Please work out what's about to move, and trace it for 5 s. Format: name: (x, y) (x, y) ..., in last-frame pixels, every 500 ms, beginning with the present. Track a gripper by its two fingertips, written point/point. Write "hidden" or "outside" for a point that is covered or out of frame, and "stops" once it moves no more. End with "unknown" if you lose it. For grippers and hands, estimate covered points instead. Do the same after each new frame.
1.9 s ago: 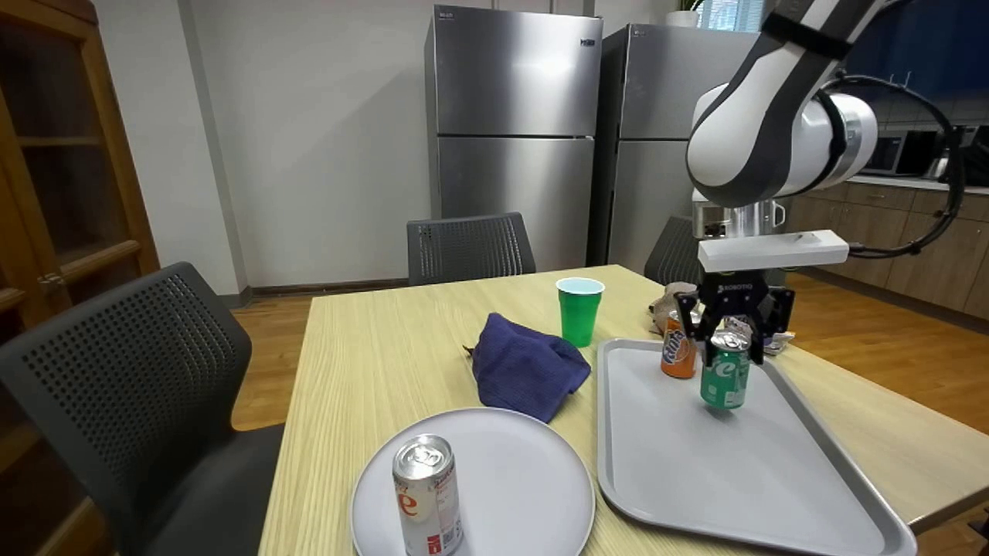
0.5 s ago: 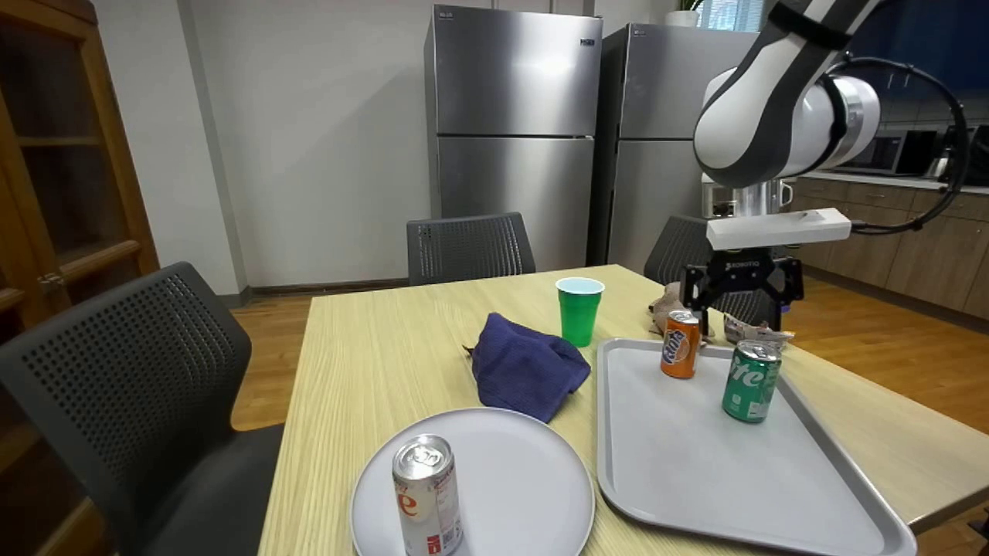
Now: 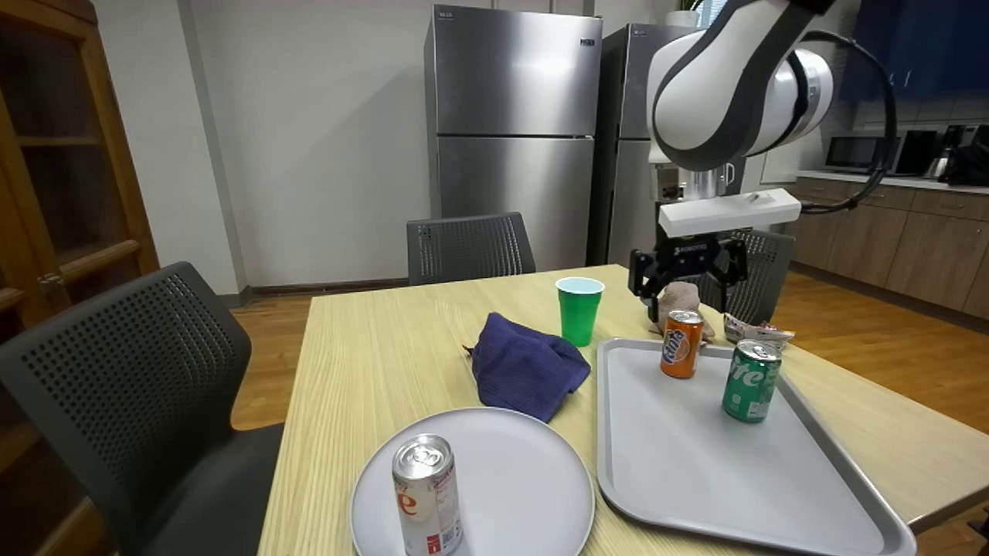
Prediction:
gripper: (716, 311)/(657, 321) (648, 308)/(590, 322) (572, 305)/(512, 323) (505, 315)/(443, 341) (456, 341)/(396, 378) (435, 379)/(379, 426) (439, 407)/(389, 461) (449, 431)/(406, 491) (458, 440)/(420, 502) (456, 442)/(418, 504) (446, 447)/(406, 509)

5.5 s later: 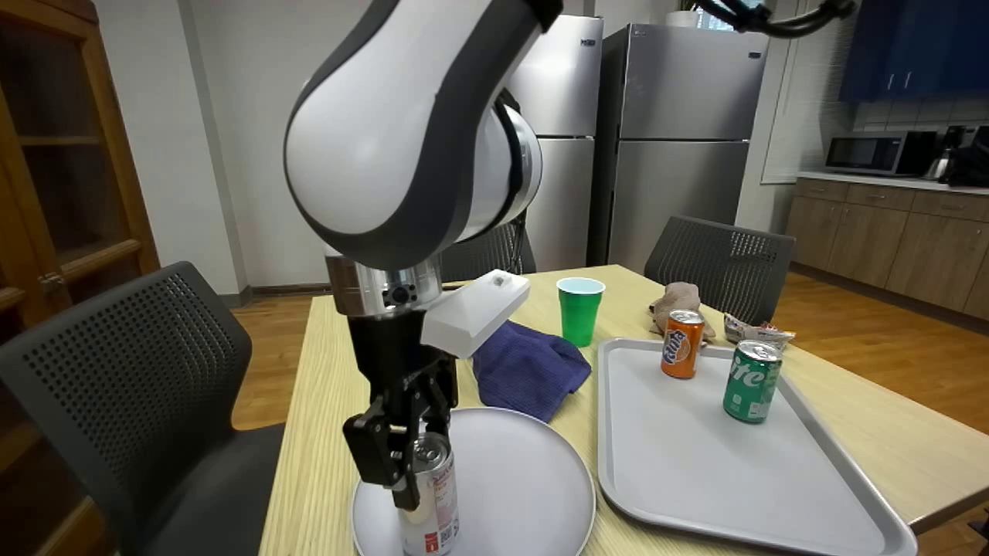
silver Diet Coke can: (427, 497) (433, 439) (477, 380) (538, 362) (594, 359) (636, 362) (658, 369) (657, 383) (654, 391) stops
gripper: (438, 459)/(411, 502) (443, 407)/(416, 440) (489, 356)/(462, 380) (549, 339)/(521, 359) (610, 337)/(581, 354) (656, 342)/(626, 357) (672, 349)/(642, 363) (672, 364)/(643, 377) (672, 358)/(634, 374) (662, 300)/(615, 312) (663, 280)/(614, 290)

